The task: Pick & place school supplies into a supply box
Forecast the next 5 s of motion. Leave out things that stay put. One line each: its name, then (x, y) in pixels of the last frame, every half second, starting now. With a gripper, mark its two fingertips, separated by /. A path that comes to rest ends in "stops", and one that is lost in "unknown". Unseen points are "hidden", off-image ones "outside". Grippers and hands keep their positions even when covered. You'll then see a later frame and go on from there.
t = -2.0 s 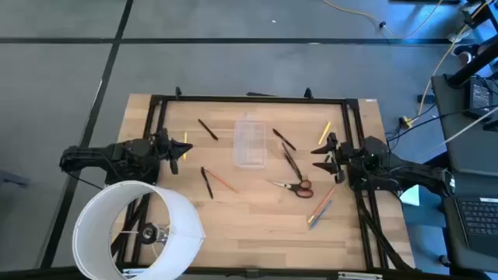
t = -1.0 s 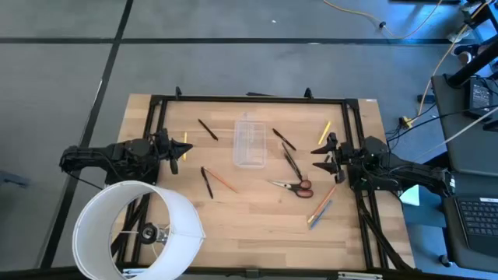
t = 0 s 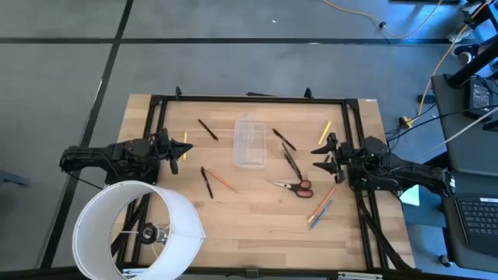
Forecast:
robot's right gripper: (313, 163)/(311, 153) (313, 163)/(311, 153) (313, 163)/(311, 153) (313, 163)/(311, 153) (313, 163)/(311, 153) (313, 163)/(311, 153) (313, 163)/(311, 153) (312, 150)/(313, 143) (320, 149)/(329, 147) (316, 148)/(325, 146) (330, 138)/(339, 142)

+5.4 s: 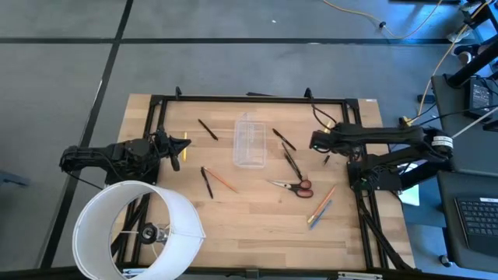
robot's right gripper: (330, 143)/(339, 147) (327, 152)/(336, 156) (322, 153)/(331, 157) (320, 153)/(329, 157) (321, 153)/(330, 157) (318, 149)/(326, 154) (315, 147)/(323, 153) stops

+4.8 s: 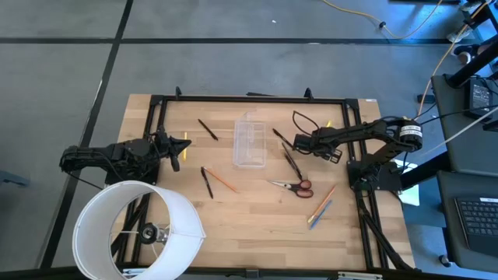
black and silver pen: hidden hidden hidden hidden (300, 146) (281, 146) (265, 146) (258, 146) (253, 146) (251, 152) (253, 151)
yellow pen: (324, 133) (324, 132) (319, 129) (317, 124) (317, 124) (317, 124) (317, 124) (317, 124) (317, 124) (317, 124) hidden
robot's right gripper: (313, 149)/(321, 153) (319, 153)/(322, 155) (319, 155)/(321, 155) (312, 158)/(314, 157) (309, 153)/(311, 152) (282, 154)/(283, 153) (267, 155)/(269, 155) (257, 153)/(258, 152) (257, 153)/(258, 152) (257, 154)/(259, 152) (280, 146)/(281, 143)

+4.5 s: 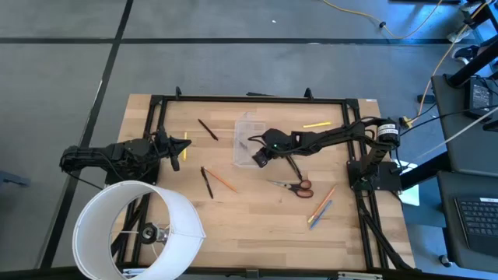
robot's right gripper: (257, 154)/(259, 152) (280, 146)/(281, 143) (288, 139)/(290, 136) (293, 130)/(298, 122) (301, 120)/(310, 112) (314, 115)/(323, 109) (313, 128)/(318, 120) (318, 127)/(323, 119) (318, 129)/(321, 121) (317, 131)/(319, 127) (316, 133)/(317, 131)

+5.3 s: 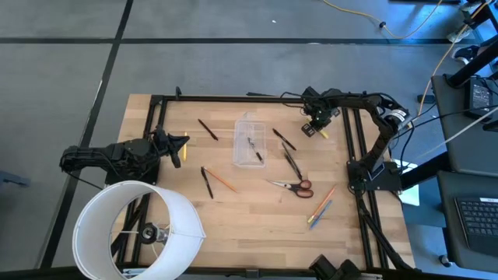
yellow pen: (317, 128) (315, 129) (299, 133) (280, 138) (261, 143) (254, 143) (255, 142) (254, 146) (246, 150) (241, 152) (240, 152)
robot's right gripper: (316, 132)/(318, 131) (316, 131)/(318, 130) (292, 136)/(293, 135) (264, 140)/(265, 139) (257, 145)/(258, 144) (251, 140)/(252, 139) (253, 143)/(254, 143) (254, 146)/(255, 146) (253, 147)/(255, 145) (263, 131)/(265, 128) (276, 126)/(279, 122)

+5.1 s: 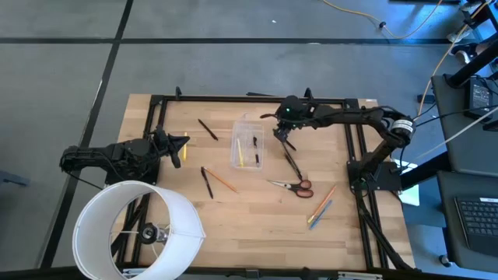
robot's right gripper: (277, 126)/(280, 122) (277, 130)/(280, 126) (277, 131)/(282, 126) (276, 136)/(280, 130) (277, 136)/(279, 131) (277, 136)/(278, 134) (277, 135)/(278, 134) (279, 137)/(280, 136) stops

